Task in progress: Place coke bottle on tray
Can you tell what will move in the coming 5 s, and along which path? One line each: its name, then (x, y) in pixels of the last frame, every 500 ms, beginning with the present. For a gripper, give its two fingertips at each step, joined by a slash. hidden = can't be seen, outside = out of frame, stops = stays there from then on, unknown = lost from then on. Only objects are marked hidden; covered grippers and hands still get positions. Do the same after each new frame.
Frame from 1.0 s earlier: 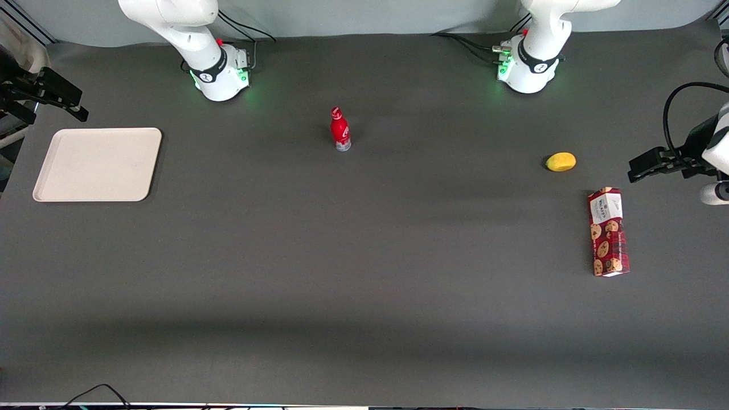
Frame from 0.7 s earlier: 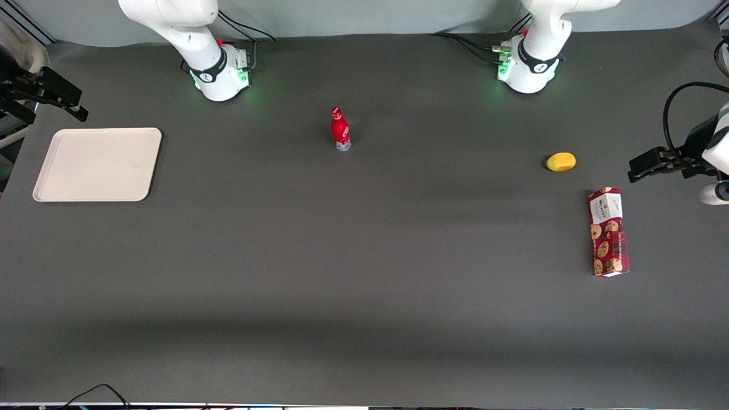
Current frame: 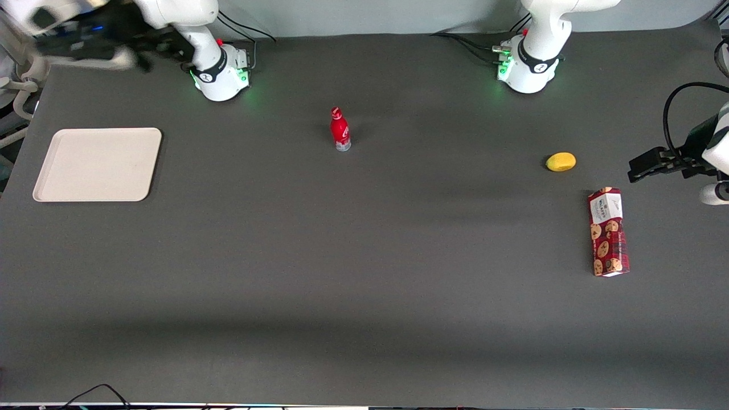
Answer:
red coke bottle: (341, 130) (341, 130) (341, 130) (341, 130) (341, 130) (340, 132) (323, 129) (205, 105) (81, 116) (15, 140) (24, 156)
gripper: (155, 69)/(198, 72) (281, 91)/(316, 99) (322, 115)/(350, 125) (326, 107)/(352, 117) (332, 113)/(343, 117) (332, 116)/(341, 119) (325, 113)/(336, 117) (197, 82)/(213, 85) outside/(15, 70) outside outside/(1, 141)

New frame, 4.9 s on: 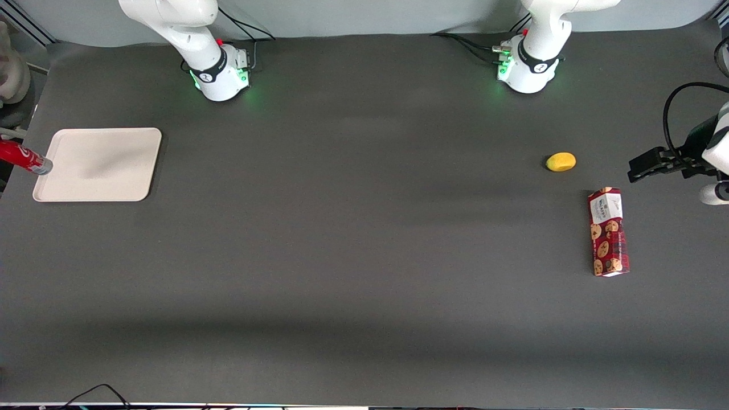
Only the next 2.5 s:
red coke bottle: (19, 155) (39, 161) stops
gripper: outside (11, 151)/(22, 146) (12, 152)/(27, 145) outside/(16, 153) outside/(21, 147) (28, 134)/(72, 121)

